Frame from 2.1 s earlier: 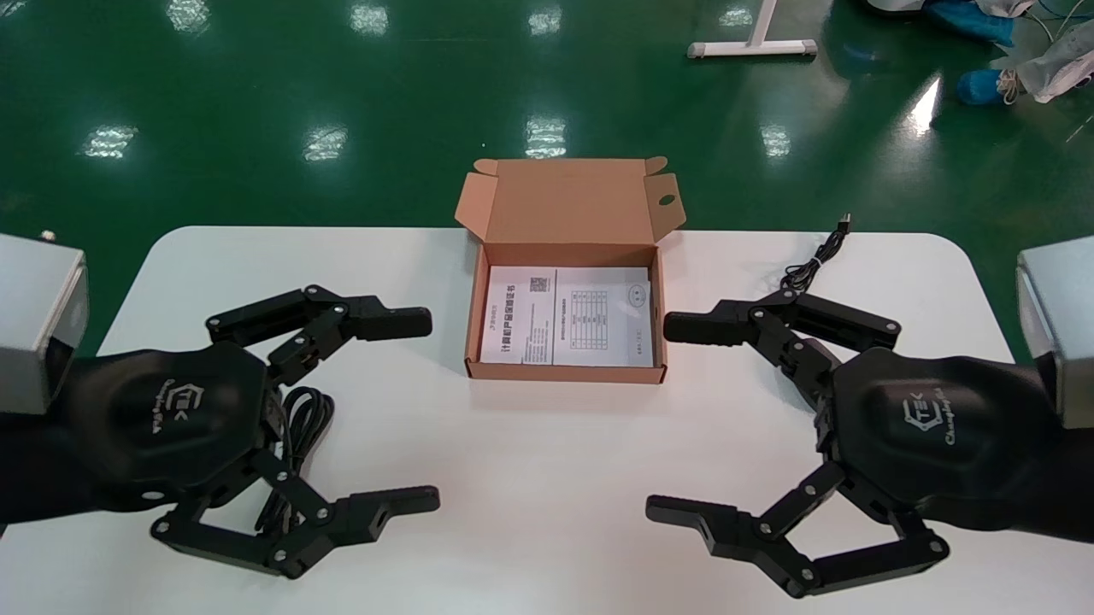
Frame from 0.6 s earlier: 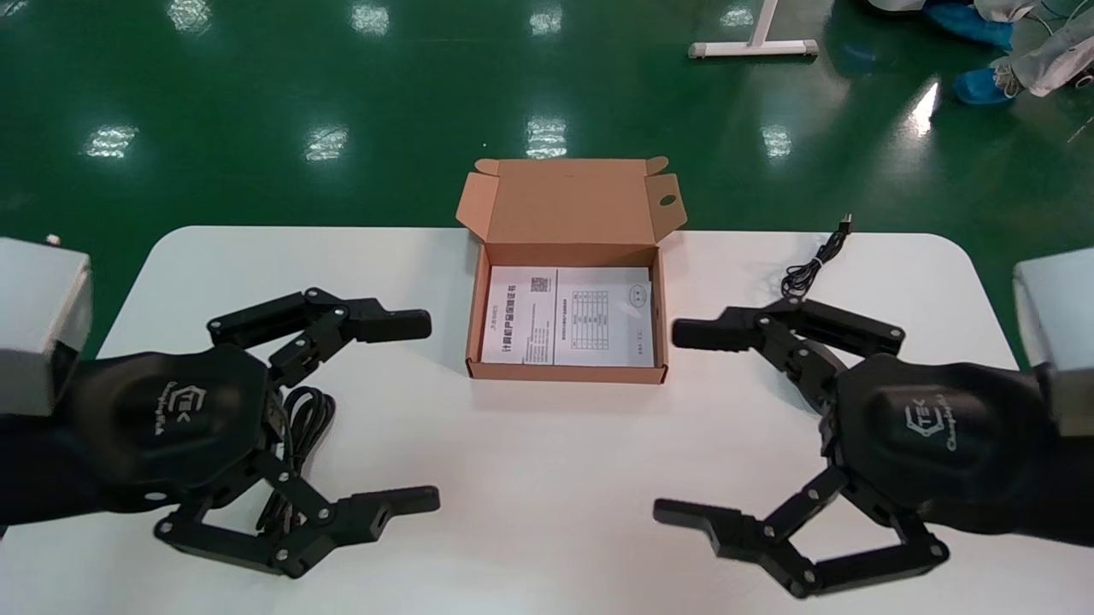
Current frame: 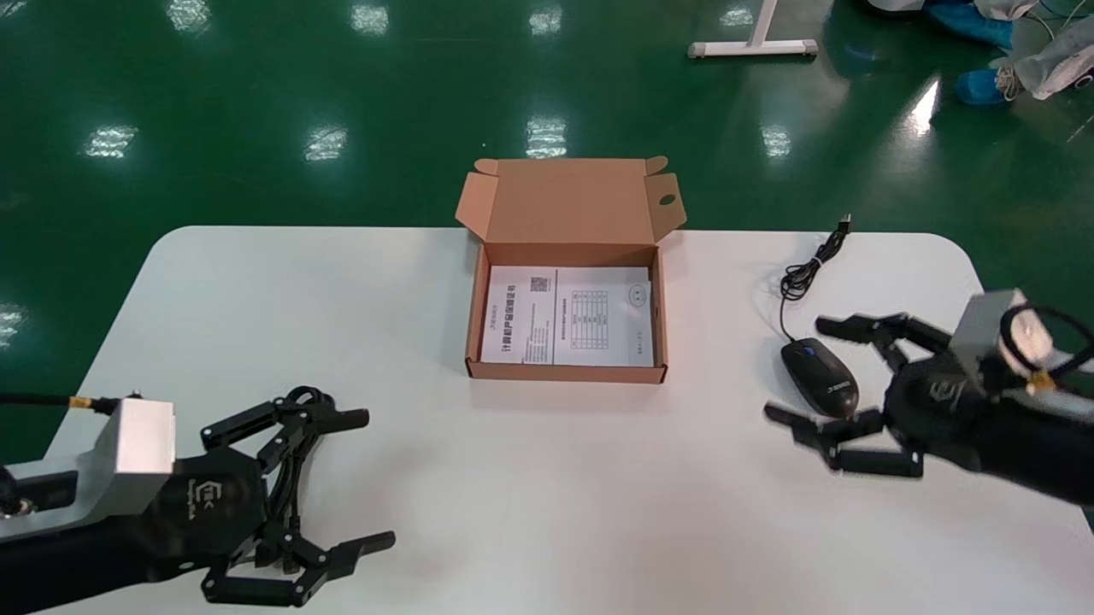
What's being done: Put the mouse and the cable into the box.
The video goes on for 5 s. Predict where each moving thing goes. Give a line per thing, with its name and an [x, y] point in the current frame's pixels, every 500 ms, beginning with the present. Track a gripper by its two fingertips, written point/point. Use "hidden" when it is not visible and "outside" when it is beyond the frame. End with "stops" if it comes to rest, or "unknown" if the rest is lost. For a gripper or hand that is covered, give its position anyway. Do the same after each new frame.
black wired mouse: [819, 374] [819, 374] [819, 374] [819, 374] [819, 374] [819, 374] [819, 374] [819, 374] [818, 371] [817, 366] [825, 300]
bundled black power cable: [294, 475] [294, 475] [294, 475] [294, 475] [293, 468] [291, 456] [291, 453] [291, 449] [295, 446] [302, 442] [303, 398]
robot's left gripper: [382, 529]/[366, 427] [356, 544]/[338, 452] [319, 557]/[296, 477] [303, 565]/[275, 492] [289, 570]/[259, 501] [278, 547]/[242, 486] [291, 537]/[253, 479] [302, 537]/[263, 481] [302, 535]/[265, 482] [302, 526]/[273, 485] [297, 495]/[280, 473]
robot's right gripper: [767, 405]/[806, 334] [797, 393]/[842, 335] [820, 393]/[870, 343] [814, 399]/[867, 358] [808, 393]/[862, 357] [804, 392]/[859, 357] [801, 392]/[856, 361] [800, 395]/[855, 364] [801, 392]/[849, 365] [806, 382]/[839, 363] [810, 346]/[840, 327]

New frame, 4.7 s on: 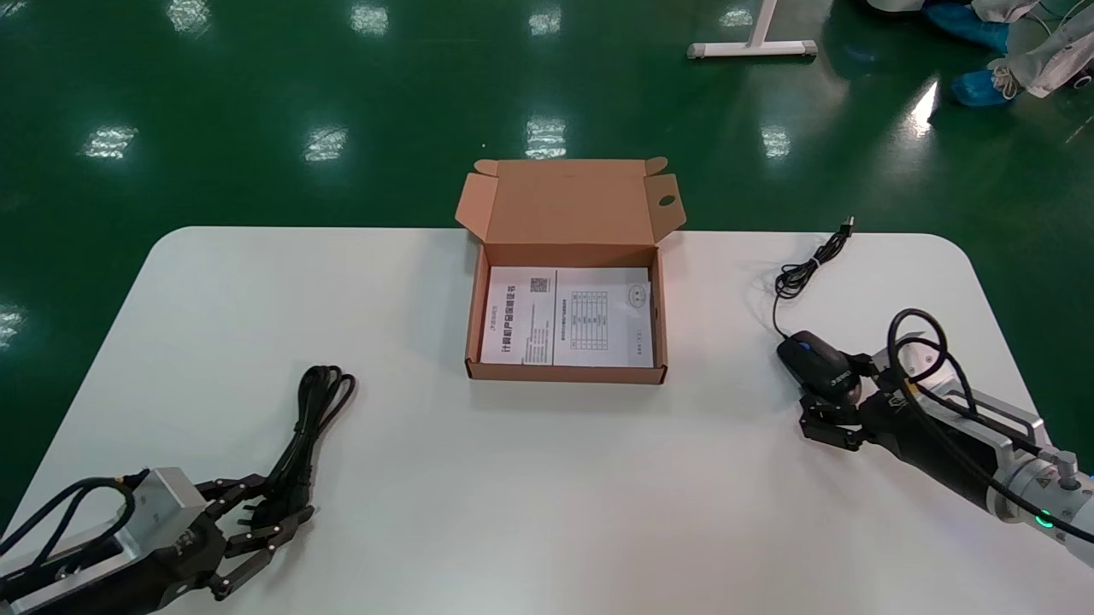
black wired mouse: [817, 364] [830, 257] [830, 143] [771, 49] [686, 135] [623, 229] [601, 284] [595, 296] [619, 301] [623, 310] [626, 316]
bundled black power cable: [304, 441] [301, 370] [300, 294] [308, 214] [336, 193] [362, 179] [394, 193] [446, 224] [485, 237] [539, 259] [571, 278]
robot's left gripper: [302, 518]/[279, 486] [288, 465]/[272, 446] [294, 367]/[277, 348] [298, 286]/[280, 265] [322, 263]/[304, 241] [348, 248]/[330, 226] [385, 264]/[371, 240] [415, 290]/[404, 266] [458, 298]/[451, 274] [506, 303]/[500, 280] [534, 327]/[531, 305]
robot's right gripper: [807, 372]/[837, 355] [816, 315]/[848, 296] [824, 170]/[861, 145] [762, 64]/[802, 31] [675, 130]/[707, 96] [619, 247]/[645, 213] [592, 299]/[614, 269] [591, 313]/[615, 283] [606, 302]/[641, 259] [666, 266]/[714, 215] [703, 262]/[756, 210]

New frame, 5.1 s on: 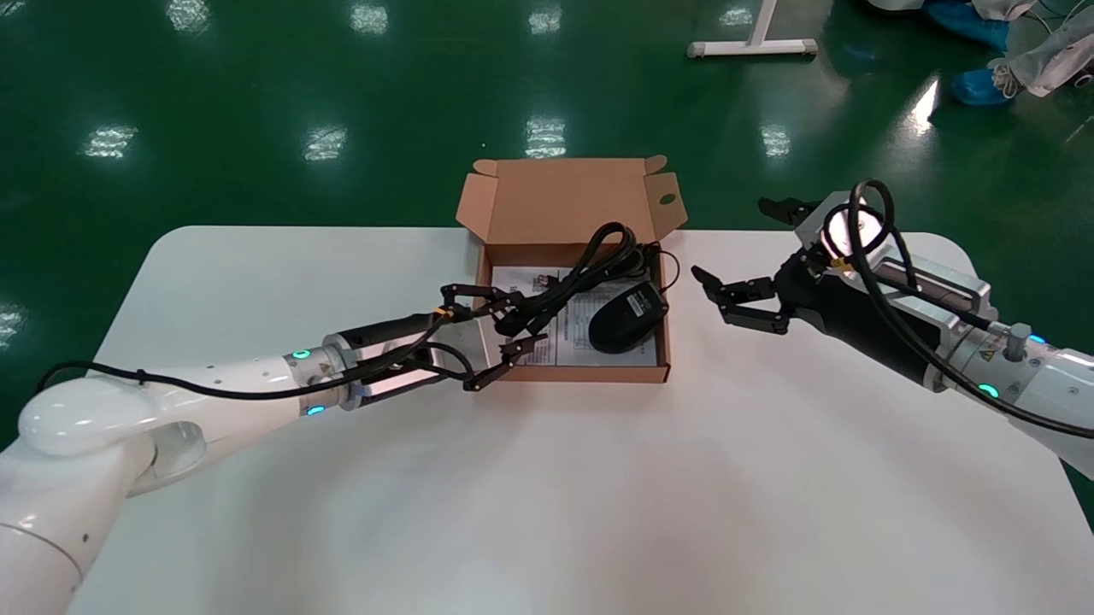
robot's left gripper: [534, 328]/[531, 306] [535, 323]/[530, 296] [525, 269]/[510, 222] [508, 265]/[480, 195] [490, 276]/[454, 193] [469, 322]/[438, 224] [438, 435]/[425, 308] [416, 520]/[418, 369] [420, 504]/[419, 358] stops
robot's right gripper: [703, 262]/[757, 210] [704, 260]/[758, 208] [722, 164]/[791, 120] [704, 146]/[773, 98] [673, 191]/[732, 129] [654, 272]/[700, 189] [661, 406]/[684, 287] [679, 495]/[685, 349] [675, 479]/[685, 339] stops

